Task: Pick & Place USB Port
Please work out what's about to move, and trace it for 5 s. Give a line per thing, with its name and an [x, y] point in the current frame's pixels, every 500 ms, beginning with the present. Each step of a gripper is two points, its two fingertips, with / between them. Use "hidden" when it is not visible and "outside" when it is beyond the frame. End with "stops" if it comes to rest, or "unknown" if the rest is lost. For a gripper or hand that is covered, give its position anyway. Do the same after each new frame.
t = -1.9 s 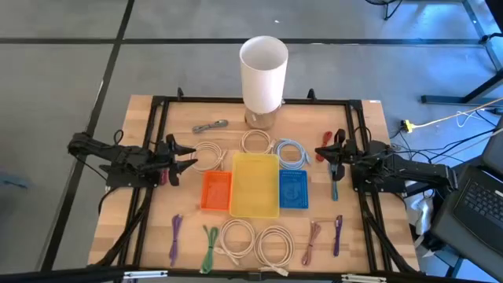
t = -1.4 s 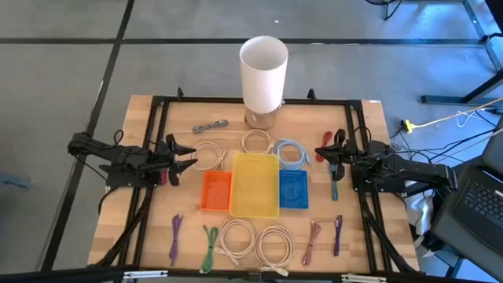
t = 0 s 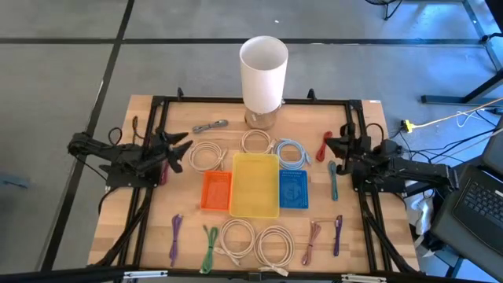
red bundled cable: [324, 146] [324, 146] [324, 146] [324, 146] [324, 146] [323, 146] [321, 145] [319, 143] [314, 139] [302, 145] [289, 172]
robot's left gripper: [188, 133]/[192, 140] [182, 123]/[186, 131] [187, 125]/[191, 132] [189, 127]/[194, 133] [191, 130]/[195, 137] [188, 125]/[192, 132] [189, 126]/[194, 133] [190, 127]/[194, 133] [190, 127]/[194, 134] [190, 127]/[194, 134] [194, 133]/[197, 140]
robot's right gripper: [323, 139]/[323, 138] [318, 121]/[319, 121] [333, 130]/[334, 129] [325, 136]/[326, 136] [320, 136]/[329, 136] [317, 145]/[324, 146] [319, 146]/[325, 147] [322, 146]/[323, 146] [311, 138]/[312, 138] [299, 146]/[299, 146] [287, 175]/[287, 175]

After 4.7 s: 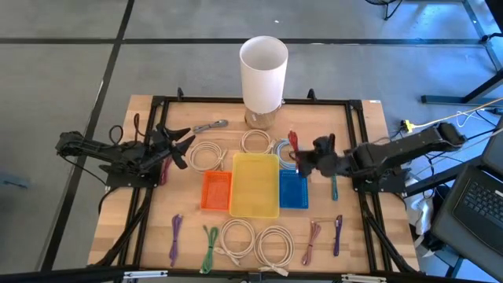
red bundled cable: [296, 152] [284, 185] [280, 185] [288, 179] [287, 178] [286, 180] stops
robot's left gripper: [191, 129]/[195, 136] [196, 137]/[199, 143] [197, 139]/[200, 145] [197, 139]/[200, 146] [197, 140]/[200, 147] stops
robot's right gripper: [296, 155]/[296, 155] [285, 189]/[285, 189] [281, 187]/[282, 187] [289, 182]/[290, 182] [288, 179]/[288, 179] [285, 183]/[286, 183] [284, 184]/[285, 184] [283, 185]/[287, 184] [286, 178]/[293, 176] [284, 158]/[290, 155] [275, 137]/[280, 132]

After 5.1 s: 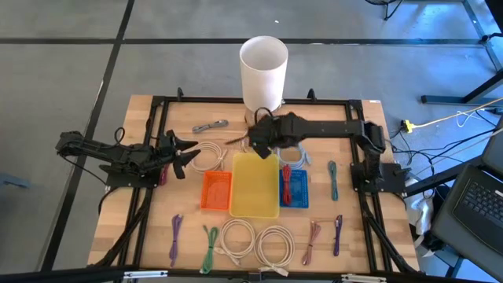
white coiled cable: [256, 143] [256, 143] [256, 143] [251, 144] [248, 146] stops
yellow tray: [255, 186] [255, 186] [255, 186] [254, 186] [254, 188] [253, 190] [254, 194] stops
white coiled cable: [237, 240] [237, 240] [237, 240] [236, 240] [236, 242] [235, 244] [234, 248] stops
robot's right gripper: [270, 136]/[275, 131] [266, 141]/[271, 137] [267, 148]/[272, 144] [260, 149]/[264, 146] [262, 151]/[267, 147] [260, 152]/[267, 148] [263, 147]/[263, 147] [258, 141]/[258, 141] [259, 145]/[264, 143] [256, 151]/[266, 147] [259, 149]/[262, 147]

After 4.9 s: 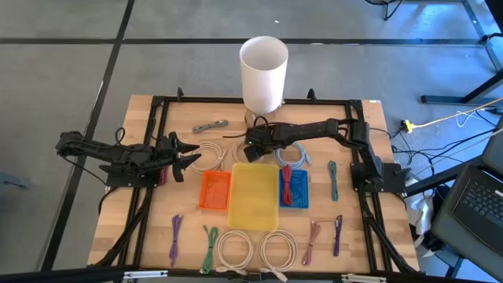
white coiled cable: [248, 150] [247, 149] [237, 149] [244, 167] [252, 186] stops
robot's right gripper: [260, 149]/[263, 148] [258, 146]/[261, 144] [247, 140]/[250, 138] [257, 153]/[260, 150] [261, 178]/[264, 175] [264, 182]/[266, 179] [264, 179]/[266, 176] [259, 180]/[265, 172] [261, 176]/[270, 165] [270, 184]/[279, 172] [282, 188]/[292, 177]

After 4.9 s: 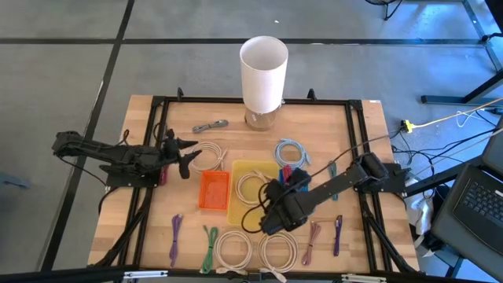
gray bundled cable: [210, 126] [210, 126] [210, 126] [210, 126] [208, 128] [211, 127] [207, 156] [213, 173] [212, 176] [215, 182] [218, 185]
robot's left gripper: [199, 142]/[202, 150] [197, 128]/[201, 135] [200, 123]/[202, 130] [201, 122]/[203, 128] [202, 130]/[202, 130] [206, 129]/[206, 130] [202, 152]/[201, 153] [214, 165]/[213, 165] [212, 167]/[211, 167] [217, 177]/[216, 177] [221, 181]/[220, 181]
robot's right gripper: [278, 190]/[287, 178] [301, 170]/[313, 161] [306, 165]/[319, 157] stops

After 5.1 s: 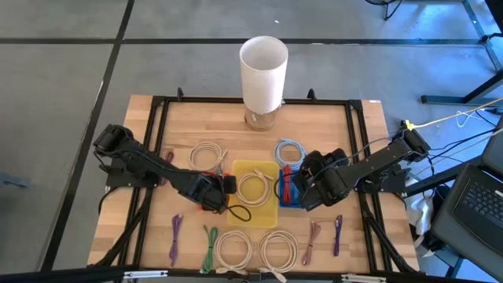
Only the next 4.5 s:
robot's left gripper: [222, 181]/[221, 181] [225, 180]/[224, 180] [226, 180]/[225, 180] [232, 181]/[224, 183] [210, 158]/[209, 166] [190, 159]/[193, 164] [181, 189]/[184, 193] [181, 209]/[185, 212] [180, 231]/[184, 233] [177, 240]/[180, 242]
robot's right gripper: [305, 164]/[318, 156] [305, 164]/[318, 156] [305, 164]/[318, 156] [305, 164]/[318, 156] [308, 168]/[321, 161] [319, 177]/[332, 170] [320, 177]/[333, 171] [320, 177]/[333, 170] [315, 180]/[328, 173] [311, 186]/[323, 178]

